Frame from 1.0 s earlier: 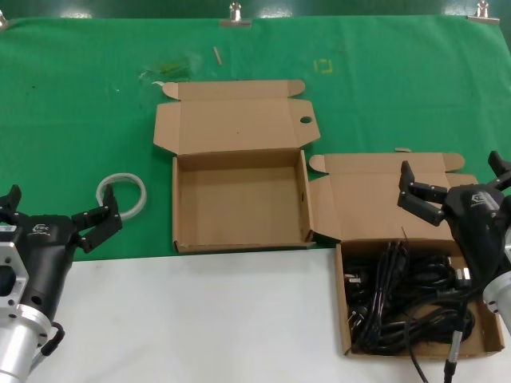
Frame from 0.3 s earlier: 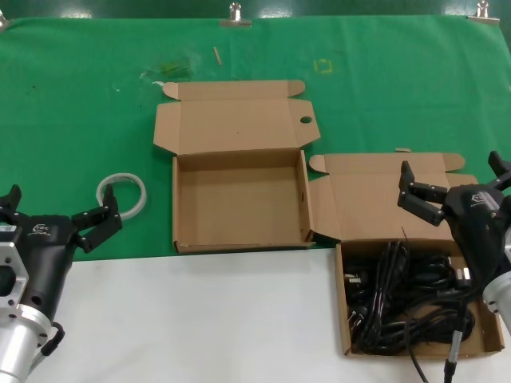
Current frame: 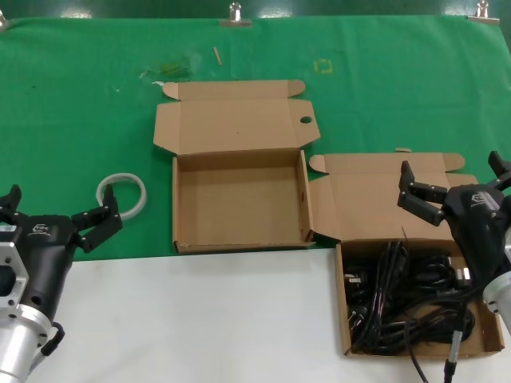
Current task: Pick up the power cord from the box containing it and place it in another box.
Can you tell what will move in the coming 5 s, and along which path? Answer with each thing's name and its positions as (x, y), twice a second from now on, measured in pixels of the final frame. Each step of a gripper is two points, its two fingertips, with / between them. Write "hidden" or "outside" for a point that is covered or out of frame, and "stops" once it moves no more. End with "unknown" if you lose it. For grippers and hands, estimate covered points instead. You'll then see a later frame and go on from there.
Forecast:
bundled black power cord: (378, 297) (378, 297) (378, 297) (378, 297) (378, 297) (378, 297) (378, 297) (379, 297) (383, 298) (392, 292) (403, 246)
robot's left gripper: (23, 188)/(112, 188) (23, 188)/(112, 188) (23, 188)/(112, 188) (27, 186)/(110, 187) (39, 182)/(101, 182) (55, 178)/(89, 178) (67, 176)/(77, 176) stops
robot's right gripper: (403, 166)/(486, 157) (403, 166)/(486, 157) (403, 166)/(486, 157) (404, 168)/(487, 159) (407, 210)/(488, 197) (397, 235)/(468, 249) (354, 244)/(415, 263) (381, 259)/(427, 273) (387, 267)/(411, 273) (400, 268)/(412, 272) (420, 217)/(432, 221)

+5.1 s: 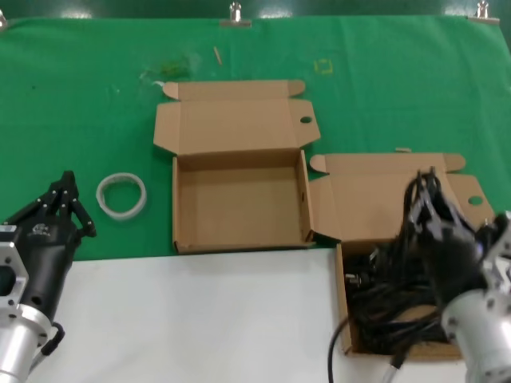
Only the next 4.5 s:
bundled black power cord: (406, 236) (275, 120) (247, 164) (252, 170) (257, 174) stops
robot's left gripper: (70, 176)/(75, 176) (70, 176)/(75, 176) (70, 176)/(75, 176) (70, 176)/(75, 176) (70, 176)/(75, 176) (68, 176)/(76, 176) (57, 177)/(87, 177) (54, 178)/(89, 178) (54, 178)/(89, 178) (63, 176)/(81, 176)
robot's right gripper: (416, 189)/(428, 193) (278, 83)/(289, 83) (248, 132)/(258, 133) (245, 143)/(261, 145) (240, 44)/(281, 50) (256, 47)/(320, 57) (291, 72)/(369, 80) (329, 97)/(407, 102) (363, 126)/(444, 126) (395, 158)/(478, 152)

